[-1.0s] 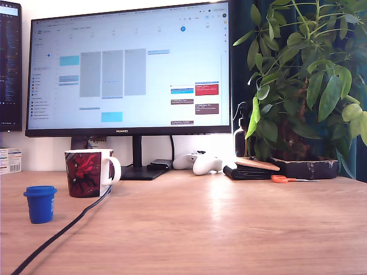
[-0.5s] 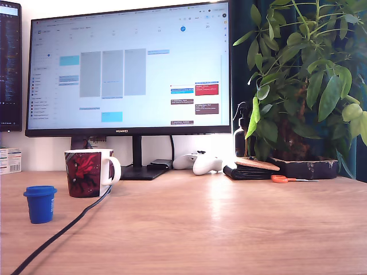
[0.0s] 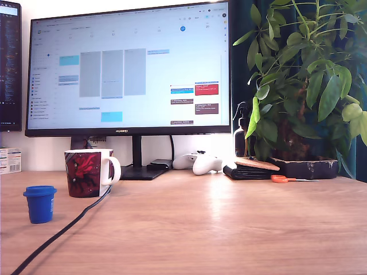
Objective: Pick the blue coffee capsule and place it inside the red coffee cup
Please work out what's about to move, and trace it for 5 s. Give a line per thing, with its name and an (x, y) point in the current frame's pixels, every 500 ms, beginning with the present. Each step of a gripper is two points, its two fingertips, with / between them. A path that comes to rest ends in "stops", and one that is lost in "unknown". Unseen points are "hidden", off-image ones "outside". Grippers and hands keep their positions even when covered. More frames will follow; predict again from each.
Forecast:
blue coffee capsule: (41, 204) (41, 204) (41, 204) (41, 204) (41, 204) (43, 198) (56, 168) (74, 140) (88, 120) (83, 131) (81, 137)
gripper: outside outside outside/(24, 146) (1, 191)/(40, 186) (30, 206)/(66, 204) (39, 215)/(58, 215) (54, 188)/(65, 187) (85, 108)/(95, 107) (94, 123)/(103, 121) (85, 142)/(94, 140) (81, 152)/(91, 149)

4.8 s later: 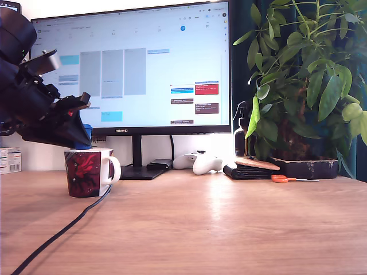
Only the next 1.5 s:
gripper: (83, 147)/(93, 144) (78, 152)/(96, 147) (82, 121)/(107, 114) (65, 102)/(75, 99)

